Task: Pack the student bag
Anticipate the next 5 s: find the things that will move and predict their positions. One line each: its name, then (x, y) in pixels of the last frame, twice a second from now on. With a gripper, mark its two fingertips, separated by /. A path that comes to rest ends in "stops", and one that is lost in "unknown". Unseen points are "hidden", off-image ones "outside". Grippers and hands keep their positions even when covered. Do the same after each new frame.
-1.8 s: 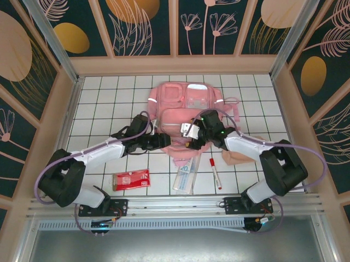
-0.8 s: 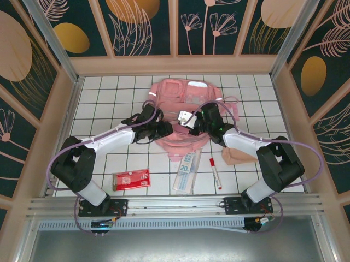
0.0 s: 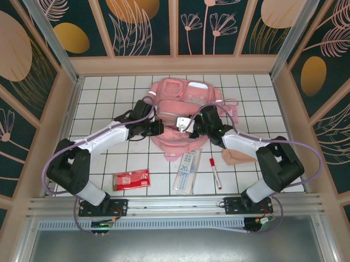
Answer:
robot's left gripper: (161, 129)/(161, 129) (150, 132)/(150, 132) (161, 134)/(164, 138) (163, 133)/(166, 138) (166, 134)/(167, 137) (163, 131)/(166, 138) (166, 132)/(169, 137) (170, 133)/(172, 138) (171, 138)/(171, 138) (163, 136)/(163, 136) (156, 132)/(156, 132)
robot's right gripper: (181, 125)/(181, 123) (186, 132)/(187, 131) (185, 126)/(185, 125) (184, 127)/(185, 125) (184, 126)/(185, 125) (185, 126)/(185, 124) (184, 126)/(184, 125) (183, 126)/(184, 125) (183, 130)/(184, 129) (186, 136)/(187, 134) (187, 135)/(187, 135)

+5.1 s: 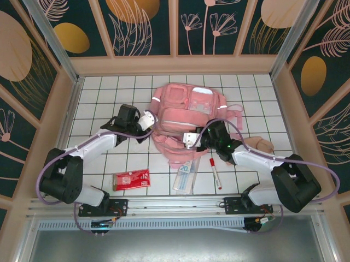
pink backpack: (187, 121) (188, 121) (187, 121) (186, 121) (186, 119) (186, 118) (185, 118) (184, 118) (175, 114) (172, 112) (171, 112)
tan notebook: (248, 151) (248, 151) (247, 151) (249, 149) (257, 142) (263, 137) stops
clear ruler set pack: (187, 171) (187, 171) (187, 171) (197, 166) (221, 152) (241, 141) stops
white marker with red cap: (215, 174) (215, 174) (215, 174) (226, 169) (251, 158) (271, 150) (271, 150) (271, 150) hidden hidden hidden
robot's left gripper: (152, 130)/(152, 130) (159, 127)/(162, 133) (152, 114)/(160, 113) (161, 128)/(167, 128) (171, 132)/(177, 136) (191, 121)/(196, 133) (207, 122)/(215, 133) (197, 125)/(206, 132) (194, 125)/(194, 125) (185, 116)/(185, 116) (186, 112)/(186, 112)
robot's right gripper: (188, 135)/(188, 135) (185, 142)/(187, 130) (196, 118)/(207, 118) (201, 114)/(204, 115) (187, 104)/(192, 105) (217, 95)/(224, 98) (226, 113)/(235, 118) (224, 115)/(232, 119) (216, 122)/(222, 124) (193, 129)/(198, 129) (186, 133)/(191, 133)

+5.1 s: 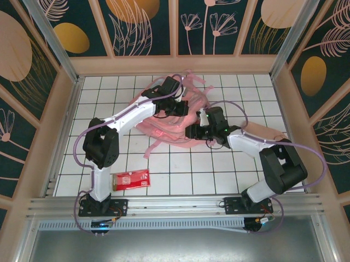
robot's right gripper: (185, 132)/(191, 133) (189, 132)/(189, 132) (183, 134)/(183, 134) (171, 148)/(171, 148) (186, 137)/(189, 135) (193, 127)/(197, 126) (185, 131)/(190, 131) (190, 128)/(190, 128) (179, 135)/(179, 135) (198, 130)/(202, 123) (191, 134)/(193, 126)

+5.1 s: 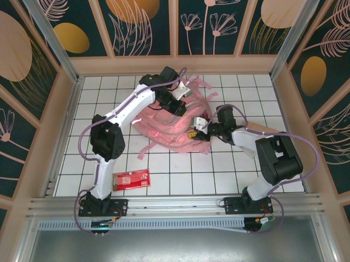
robot's left gripper: (184, 114)/(184, 114) (164, 121)/(173, 126) (166, 137)/(171, 143) (168, 137)/(172, 145) (170, 138)/(170, 138) (169, 140)/(169, 140) (170, 140)/(170, 140) (167, 139)/(167, 139) (166, 139)/(166, 139) (164, 140)/(164, 140) (145, 144)/(145, 144)
robot's right gripper: (188, 134)/(189, 128) (181, 131)/(181, 131) (177, 134)/(177, 134) (177, 138)/(177, 138) (176, 140)/(176, 140) (178, 139)/(178, 139) (180, 140)/(180, 140) (182, 142)/(183, 133) (174, 141)/(174, 133) (175, 137)/(175, 137) (186, 134)/(186, 134)

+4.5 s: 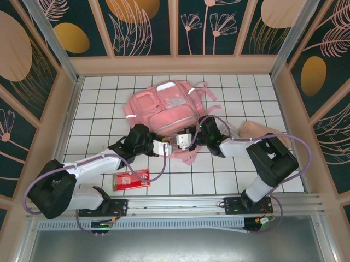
pink backpack: (167, 117) (171, 116) (176, 115) (174, 114) (174, 114) (174, 114) (175, 115) (176, 115) (177, 116) (179, 116) (180, 117)
robot's left gripper: (164, 140)/(164, 140) (145, 144)/(145, 144) (173, 116)/(179, 121) (175, 134)/(179, 134) (175, 139)/(179, 138) (174, 137)/(175, 137) (169, 135)/(169, 135) (158, 135)/(158, 135) (140, 120)/(140, 120) (133, 110)/(140, 115) (169, 122)/(172, 132)
robot's right gripper: (175, 137)/(175, 137) (186, 134)/(186, 134) (184, 130)/(184, 130) (182, 130)/(182, 130) (181, 131)/(181, 131) (181, 132)/(181, 132) (181, 132)/(181, 132) (183, 132)/(183, 132) (183, 133)/(183, 133) (182, 132)/(186, 120) (226, 95)/(246, 100)

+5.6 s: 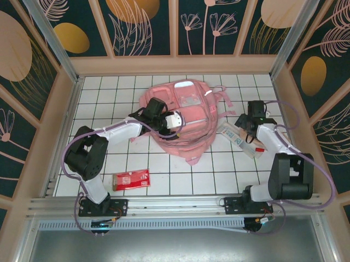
tan notebook: (264, 137) (264, 137) (264, 136) (254, 130) (216, 114) (196, 111) (190, 108) (183, 106) (177, 103) (177, 103) hidden
robot's left gripper: (176, 122)/(179, 134) (181, 122)/(185, 136) (182, 123)/(182, 123) (181, 111)/(181, 111) (184, 91)/(184, 91) (184, 93)/(184, 93) (185, 92)/(185, 92) (179, 92)/(179, 92) (172, 91)/(172, 91) (173, 92)/(173, 92) (169, 102)/(169, 102)
robot's right gripper: (242, 123)/(257, 133) (243, 130)/(254, 134) (245, 129)/(245, 129) (243, 119)/(243, 119) (193, 120)/(193, 120) (176, 117)/(176, 117) (167, 113)/(169, 112) (171, 116)/(183, 110) (187, 124)/(202, 121) (225, 136)/(242, 144) (220, 134)/(230, 138)

